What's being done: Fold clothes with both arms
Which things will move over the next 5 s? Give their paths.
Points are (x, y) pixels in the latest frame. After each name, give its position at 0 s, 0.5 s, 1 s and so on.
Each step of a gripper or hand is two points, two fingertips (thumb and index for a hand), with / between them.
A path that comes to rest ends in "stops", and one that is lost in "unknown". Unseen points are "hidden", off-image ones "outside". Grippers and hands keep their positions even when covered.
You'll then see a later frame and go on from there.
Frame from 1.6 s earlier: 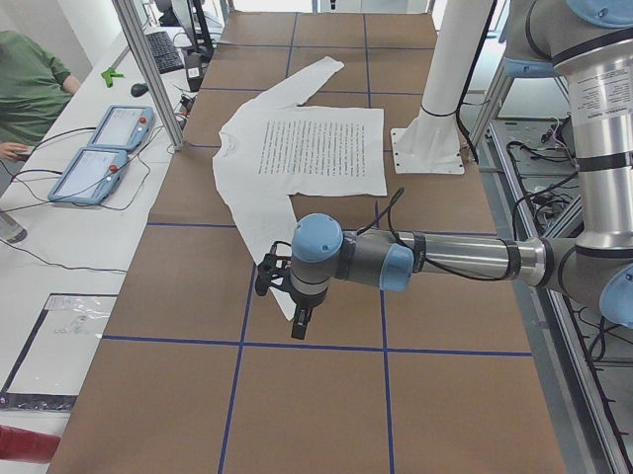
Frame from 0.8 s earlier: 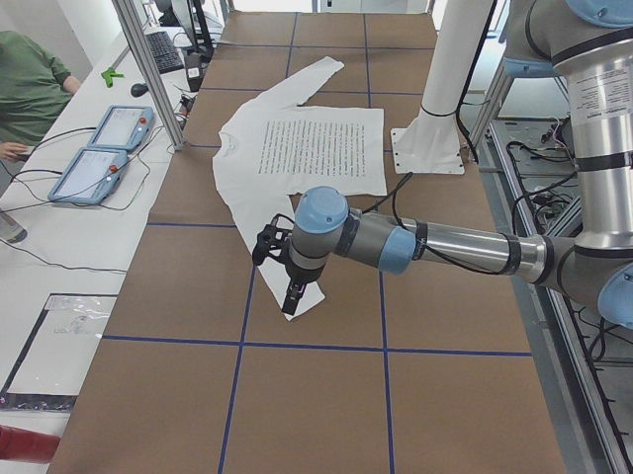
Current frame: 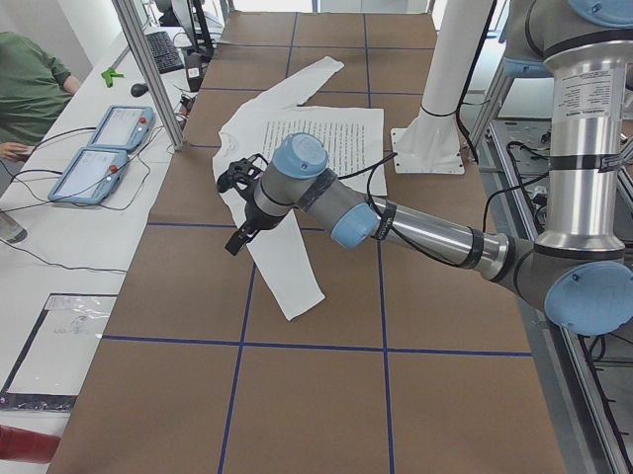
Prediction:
hand on the right: outside outside outside outside outside outside outside outside (31, 65)/(34, 68) (15, 36)/(12, 26) (17, 38)/(14, 26)
robot's right gripper: (313, 3)/outside (316, 23)/(315, 16) (323, 38)/(324, 32) (325, 53)/(327, 47) (328, 61)/(329, 54) (328, 63)/(329, 57) (328, 63)/(329, 59) (328, 60)/(328, 60) (320, 46)/(320, 46) (296, 28)/(296, 27) (273, 14)/(273, 14)

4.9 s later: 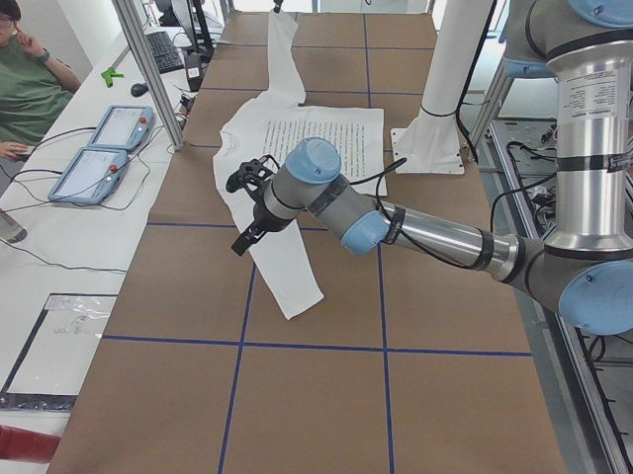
white long-sleeved printed shirt: (289, 160) (290, 165) (291, 170) stops
robot's left gripper: (239, 251)/(264, 228) (238, 251)/(263, 229) (238, 254)/(263, 231) (239, 256)/(263, 233) (239, 257)/(263, 234) (239, 261)/(263, 237) (239, 261)/(263, 237) (237, 259)/(261, 235) (243, 258)/(267, 236) (266, 265)/(289, 245) (283, 292)/(306, 273)
robot's right gripper: (276, 14)/(277, 14) (254, 39)/(254, 39) (249, 109)/(249, 109) (257, 138)/(257, 137) (257, 138)/(257, 137) (260, 137)/(261, 137) (256, 145)/(260, 137) (245, 138)/(256, 124) (245, 107)/(253, 94) (263, 65)/(264, 53) (284, 39)/(281, 28)

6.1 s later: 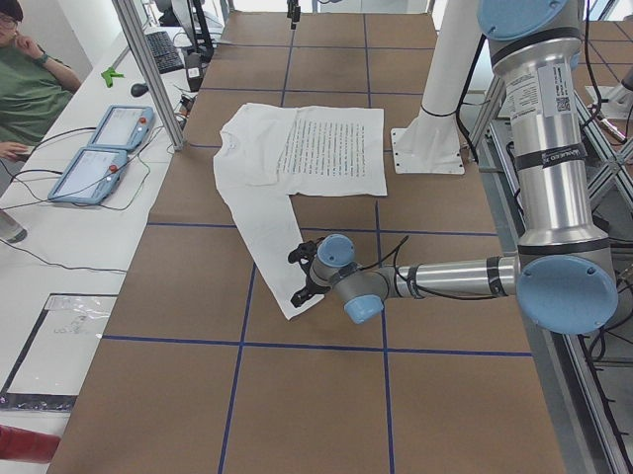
white long-sleeved printed shirt: (292, 174) (292, 174) (292, 174) (292, 174) (293, 170) (294, 164) (295, 160) (297, 156) (298, 152) stops
robot's left gripper: (300, 303)/(322, 287) (303, 302)/(325, 287) (307, 301)/(321, 292) (313, 295)/(314, 294) (298, 270)/(299, 269) (268, 215)/(269, 214) (253, 155)/(254, 154) (262, 117)/(263, 117) (279, 105)/(279, 104) (300, 112)/(300, 111) (307, 113)/(310, 107)

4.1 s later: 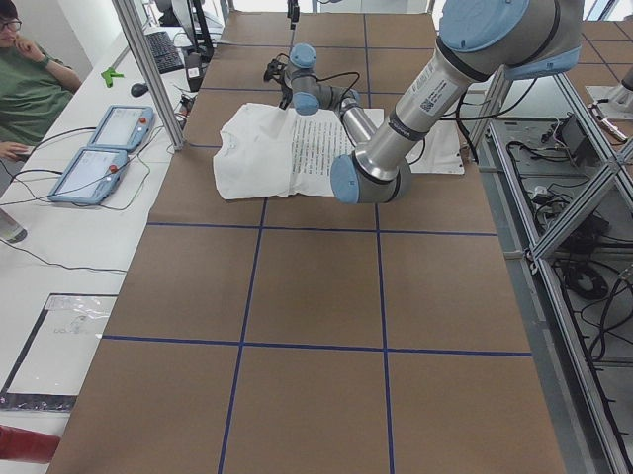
robot's left gripper: (283, 106)/(283, 106) (301, 112)/(302, 112) (307, 114)/(311, 106) (288, 124)/(300, 108) (253, 149)/(270, 135) (234, 168)/(256, 156) (234, 171)/(256, 159) (235, 171)/(257, 159) (235, 171)/(257, 159) (236, 170)/(257, 158) (247, 167)/(266, 152)
robot's right gripper: (293, 31)/(290, 21) (293, 32)/(290, 21) (292, 32)/(289, 22) (285, 47)/(284, 37) (286, 85)/(288, 73) (283, 119)/(286, 104) (282, 133)/(286, 116) (282, 134)/(285, 116) (287, 125)/(287, 106) (287, 99)/(284, 80) (293, 84)/(289, 66)

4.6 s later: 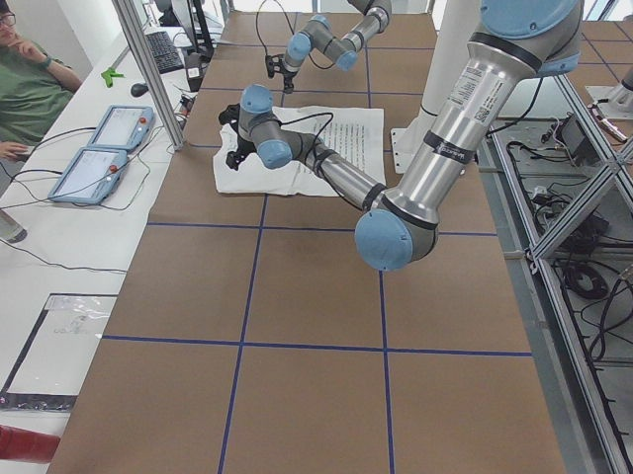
robot's left gripper: (236, 169)/(257, 156) (255, 167)/(273, 150) (308, 167)/(317, 146) (355, 173)/(356, 151) (376, 190)/(375, 170) (379, 197)/(377, 181) (382, 195)/(381, 187) stops
robot's right gripper: (286, 94)/(283, 75) (298, 80)/(295, 64) (321, 73)/(321, 63) (345, 83)/(346, 76) (359, 93)/(360, 85) stops

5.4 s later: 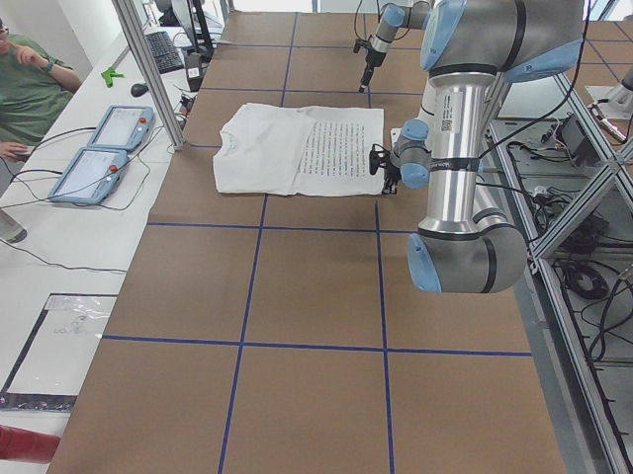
robot's left gripper: (383, 193)/(383, 193) (384, 182)/(384, 182) (384, 171)/(384, 171) (384, 170)/(384, 170) (384, 170)/(384, 170) (384, 170)/(384, 170) (384, 170)/(384, 170) (384, 170)/(384, 170) (384, 170)/(384, 169) (384, 167)/(384, 167) (390, 151)/(390, 150)
robot's right gripper: (360, 94)/(362, 86) (363, 96)/(365, 88) (370, 106)/(374, 100) (373, 114)/(378, 108) (374, 115)/(378, 110) (373, 115)/(377, 109) (373, 114)/(378, 107) (375, 115)/(379, 108) (375, 114)/(378, 110) (375, 112)/(375, 112) (378, 87)/(378, 87)

